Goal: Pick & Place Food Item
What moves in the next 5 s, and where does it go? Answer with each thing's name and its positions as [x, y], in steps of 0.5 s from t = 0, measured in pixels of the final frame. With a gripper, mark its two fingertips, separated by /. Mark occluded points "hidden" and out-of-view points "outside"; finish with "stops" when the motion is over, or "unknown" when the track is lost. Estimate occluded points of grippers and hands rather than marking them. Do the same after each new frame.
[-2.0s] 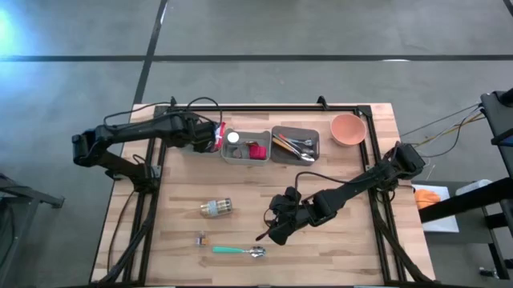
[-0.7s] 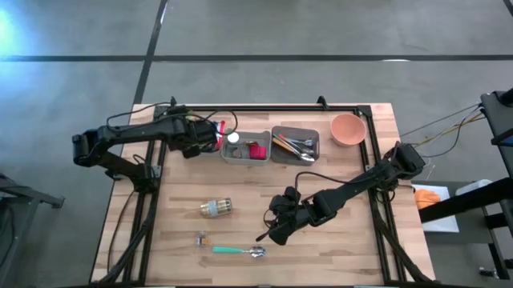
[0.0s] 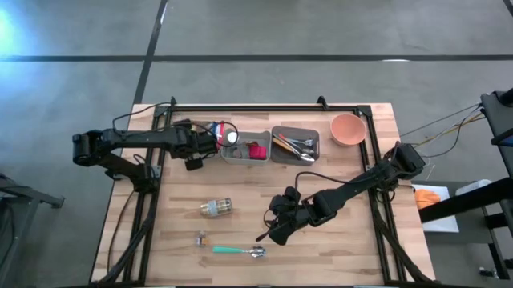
robot's left gripper: [191, 141]/[191, 141] [192, 142]/[193, 144] [190, 138]/[195, 148] [191, 138]/[197, 150] [194, 151]/[200, 163] [200, 182]/[201, 197] [206, 193]/[206, 208] [208, 203]/[209, 218] [212, 206]/[213, 220] [213, 208]/[214, 222] [215, 208]/[217, 222]

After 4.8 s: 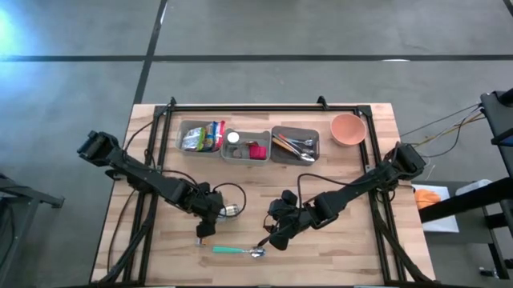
clear spice jar with label: [224, 212] [224, 212] [223, 213] [224, 214] [226, 218] [228, 221] [229, 221] [230, 220] [231, 219] [235, 217] [241, 215]
robot's left gripper: [213, 208]/[215, 222] [212, 206]/[214, 221] [212, 207]/[214, 221] [214, 210]/[216, 224] [223, 212]/[224, 226] [224, 210]/[225, 225] [223, 211]/[224, 225] [223, 211]/[224, 225] [219, 215]/[220, 229] [215, 217]/[216, 230] [215, 216]/[216, 230]
robot's right gripper: [264, 227]/[268, 213] [263, 227]/[267, 213] [258, 230]/[261, 215] [244, 230]/[241, 217] [237, 226]/[235, 213] [239, 230]/[236, 216] [240, 229]/[238, 215] [241, 226]/[240, 212] [246, 225]/[246, 211] [252, 225]/[251, 211] [256, 221]/[256, 210]

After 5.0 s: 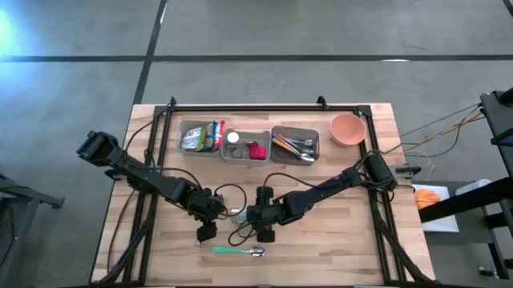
clear spice jar with label: [241, 215] [241, 215] [240, 214] [237, 212] [236, 211] [236, 211] [236, 211] [236, 211] [236, 210] [235, 209] [241, 204]
robot's left gripper: [215, 216]/[216, 230] [215, 216]/[216, 230] [215, 216]/[216, 230] [214, 217]/[215, 231] [214, 218]/[215, 232] [213, 218]/[214, 232] [213, 218]/[214, 232] [213, 219]/[214, 233] [213, 219]/[214, 233] [214, 216]/[216, 230] [219, 206]/[221, 221]
robot's right gripper: [256, 221]/[256, 210] [256, 219]/[256, 212] [253, 218]/[253, 211] [252, 218]/[252, 211] [249, 223]/[249, 211] [249, 228]/[249, 207] [250, 225]/[248, 204] [250, 220]/[246, 200] [251, 219]/[247, 200] [250, 216]/[248, 202] [251, 212]/[252, 198]

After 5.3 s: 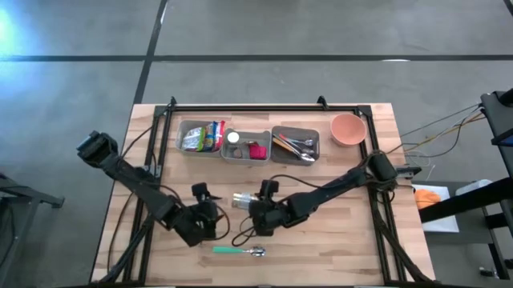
clear spice jar with label: [245, 202] [249, 206] [250, 204] [248, 212] [246, 221] [245, 224] [243, 228] [243, 230] [243, 227] [240, 211] [244, 170]
robot's left gripper: [222, 199]/[224, 215] [229, 199]/[234, 215] [232, 206]/[236, 223] [233, 204]/[236, 225] [238, 212]/[237, 233] [240, 222]/[236, 244] [240, 224]/[237, 243] [240, 223]/[238, 240] [240, 220]/[239, 237] [236, 201]/[238, 219] [235, 164]/[241, 180]
robot's right gripper: [253, 210]/[255, 195] [256, 213]/[258, 198] [257, 212]/[259, 197] [259, 216]/[260, 201] [254, 227]/[254, 211] [251, 236]/[250, 219] [250, 236]/[249, 219] [249, 238]/[248, 217] [250, 237]/[249, 216] [255, 223]/[256, 207] [265, 203]/[269, 193]

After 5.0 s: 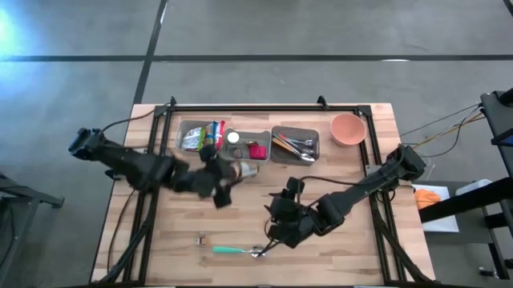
clear spice jar with label: [244, 170] [238, 130] [234, 118] [234, 116] [240, 120] [248, 126] [251, 130] [250, 136] [248, 139] stops
robot's left gripper: [235, 164]/[241, 180] [230, 119]/[236, 128] [223, 111]/[231, 121] [226, 109]/[233, 118] [234, 112]/[240, 122] [243, 118]/[247, 129] [246, 121]/[250, 132] [249, 130]/[251, 141] [246, 133]/[246, 145] [242, 134]/[242, 146] [241, 136]/[241, 147]
robot's right gripper: [265, 203]/[269, 193] [284, 191]/[286, 186] [291, 176]/[291, 174] [298, 160]/[299, 158] [302, 160]/[303, 158] [302, 161]/[303, 159] [301, 161]/[302, 159] [301, 164]/[301, 162] stops

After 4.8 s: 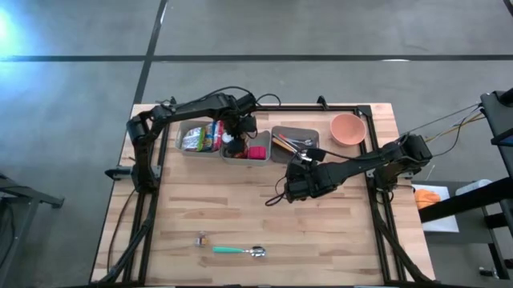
robot's left gripper: [241, 135]/[241, 147] [243, 137]/[243, 149] [243, 140]/[242, 152] [244, 141]/[244, 153] [243, 138]/[244, 154] [245, 134]/[245, 151] [241, 124]/[242, 143] [225, 153]/[227, 172] [206, 185]/[221, 198] [193, 214]/[212, 223] [193, 235]/[214, 242]
robot's right gripper: [299, 167]/[300, 165] [300, 168]/[301, 166] [300, 171]/[301, 169] [300, 171]/[301, 169] [300, 174]/[301, 172] [300, 174]/[300, 172] [300, 174]/[300, 172] [298, 174]/[299, 172] [295, 177]/[296, 175] stops

